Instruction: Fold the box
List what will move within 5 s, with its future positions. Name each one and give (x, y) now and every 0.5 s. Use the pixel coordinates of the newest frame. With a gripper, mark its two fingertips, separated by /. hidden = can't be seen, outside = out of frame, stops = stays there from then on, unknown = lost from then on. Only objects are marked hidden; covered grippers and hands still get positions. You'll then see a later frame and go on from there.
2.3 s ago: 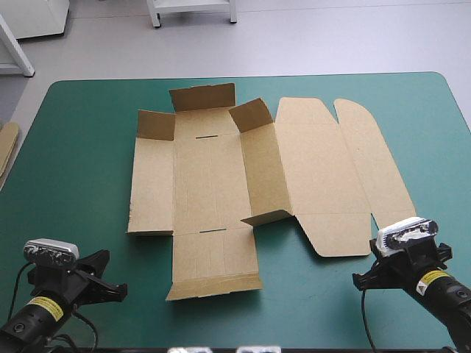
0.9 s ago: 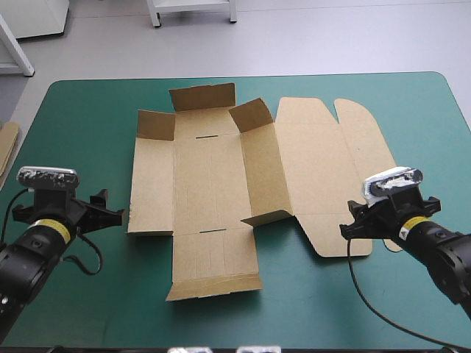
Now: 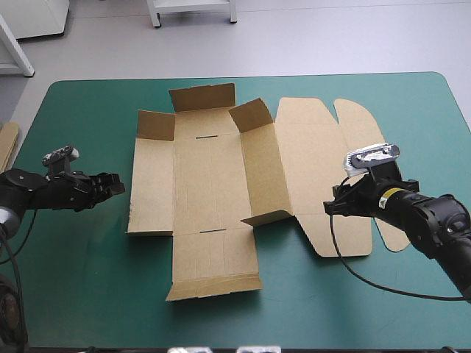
brown cardboard box: (260, 185) (260, 185) (264, 189) (269, 194) (274, 199) (270, 215) (230, 218) (221, 221) (234, 225) (245, 228) (250, 230)
left gripper: (118, 177)/(124, 190) (143, 197)/(140, 205) (153, 196)/(149, 203) (161, 192)/(157, 197) (168, 187)/(165, 191) (167, 174)/(169, 170) (176, 136)/(177, 130) (188, 132)/(188, 127) (198, 145)/(198, 138) (208, 150)/(208, 144) (216, 150)/(216, 144)
right gripper: (334, 188)/(365, 182) (333, 189)/(364, 182) (334, 189)/(364, 182) (334, 189)/(365, 182) (335, 188)/(365, 182) (335, 183)/(366, 177) (335, 181)/(366, 176) (340, 164)/(370, 161) (350, 134)/(376, 131) (354, 106)/(375, 104) (340, 97)/(358, 95)

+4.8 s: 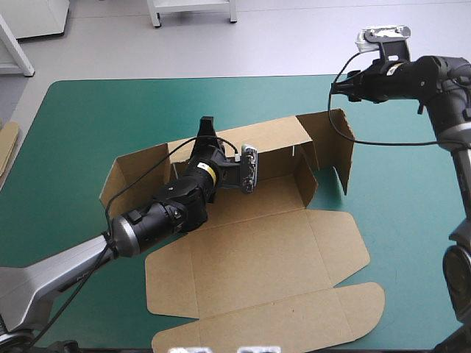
right gripper: (350, 96)/(370, 94) (329, 97)/(345, 96) (323, 109)/(336, 107) (324, 113)/(337, 111) (326, 118)/(338, 116) (325, 127)/(334, 124) (320, 149)/(324, 144) (317, 170)/(320, 165) (313, 174)/(316, 169) (306, 171)/(308, 166) (298, 168)/(305, 173)

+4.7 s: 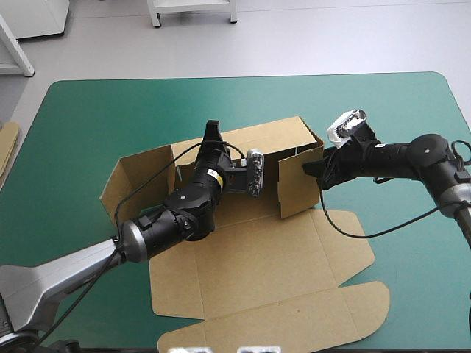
brown cardboard box: (250, 234) (250, 233) (251, 233) (255, 234) (260, 241) (264, 245) (264, 246) (265, 239) (266, 231) (268, 223) (287, 229)
left gripper: (220, 149)/(220, 143) (219, 149)/(219, 142) (219, 148)/(219, 141) (220, 148)/(221, 139) (239, 175)/(236, 136) (263, 202)/(259, 156) (248, 170)/(220, 129) (202, 163)/(178, 131) (148, 167)/(140, 146) (95, 171)/(102, 160) (84, 172)/(94, 163)
right gripper: (303, 168)/(305, 164) (294, 167)/(304, 179) (297, 160)/(303, 179) (303, 154)/(304, 175) (300, 153)/(302, 175) (298, 154)/(300, 176) (299, 154)/(301, 176) (302, 151)/(305, 168) (307, 147)/(311, 157) (311, 144)/(316, 147) (325, 142)/(331, 142)

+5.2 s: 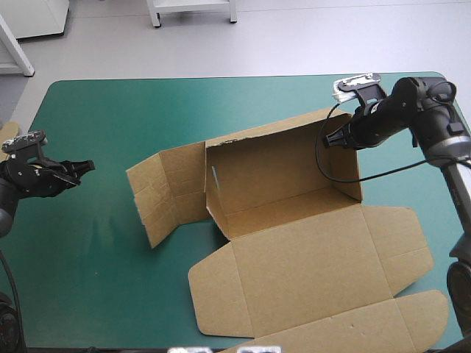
brown cardboard box: (296, 234) (292, 235) (288, 232) (283, 229) (281, 228) (281, 228) (281, 228) (287, 228) (297, 210) (300, 181) (291, 186)
left gripper: (84, 172)/(94, 163) (86, 175)/(96, 168) (87, 176)/(96, 169) (88, 177)/(97, 171) (88, 177)/(97, 171) (89, 178)/(98, 172) (90, 178)/(99, 172) (91, 177)/(100, 171) (97, 172)/(105, 165) (114, 165)/(117, 157) (149, 150)/(148, 144)
right gripper: (330, 143)/(337, 143) (325, 141)/(333, 141) (324, 134)/(334, 133) (322, 127)/(334, 126) (327, 137)/(344, 140) (329, 152)/(344, 156) (318, 154)/(334, 156) (318, 149)/(329, 151) (333, 131)/(341, 132) (358, 105)/(364, 107) (355, 101)/(361, 104)

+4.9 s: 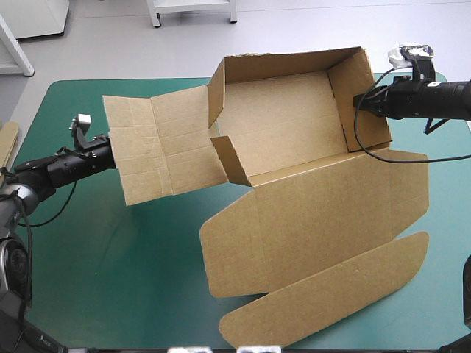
brown cardboard box: (287, 185) (307, 189) (315, 193) (308, 195) (299, 196) (288, 203) (278, 215) (270, 215) (266, 212) (260, 214) (253, 219)
left gripper: (141, 150)/(140, 144) (182, 148)/(181, 143) (204, 142)/(203, 137) (216, 133)/(216, 128) (227, 124)/(227, 118) (227, 124)/(227, 118) (215, 140)/(217, 133) (210, 157)/(204, 152) (209, 160)/(200, 156) (206, 160)/(198, 158) (202, 162)/(195, 162)
right gripper: (354, 100)/(360, 103) (362, 104)/(368, 107) (361, 108)/(367, 110) (354, 110)/(361, 112) (347, 113)/(354, 114) (335, 120)/(342, 122) (320, 132)/(328, 133) (316, 135)/(324, 136) (316, 138)/(324, 138) (313, 144)/(321, 144) (308, 151)/(315, 151)

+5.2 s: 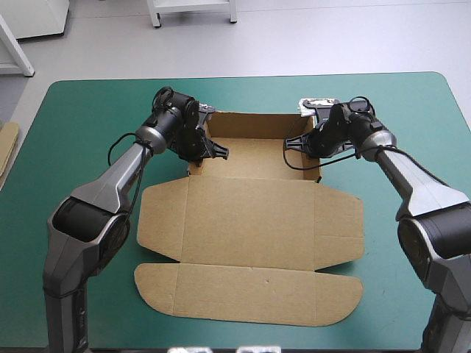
brown cardboard box: (250, 220) (248, 220) (246, 221) (245, 221) (245, 221) (245, 221) (245, 221) (258, 223) (279, 225) (345, 210) (386, 211)
left gripper: (201, 163)/(194, 163) (204, 158)/(190, 157) (206, 152)/(187, 150) (198, 137)/(175, 135) (155, 149)/(125, 142) (87, 237)/(49, 224) (73, 261)/(35, 247) stops
right gripper: (306, 153)/(313, 154) (306, 152)/(319, 152) (306, 151)/(324, 150) (314, 140)/(340, 142) (333, 145)/(358, 151) (334, 145)/(359, 150) (318, 143)/(342, 145) (315, 144)/(334, 144) (322, 147)/(334, 147) (400, 142)/(408, 142) (450, 152)/(458, 152)

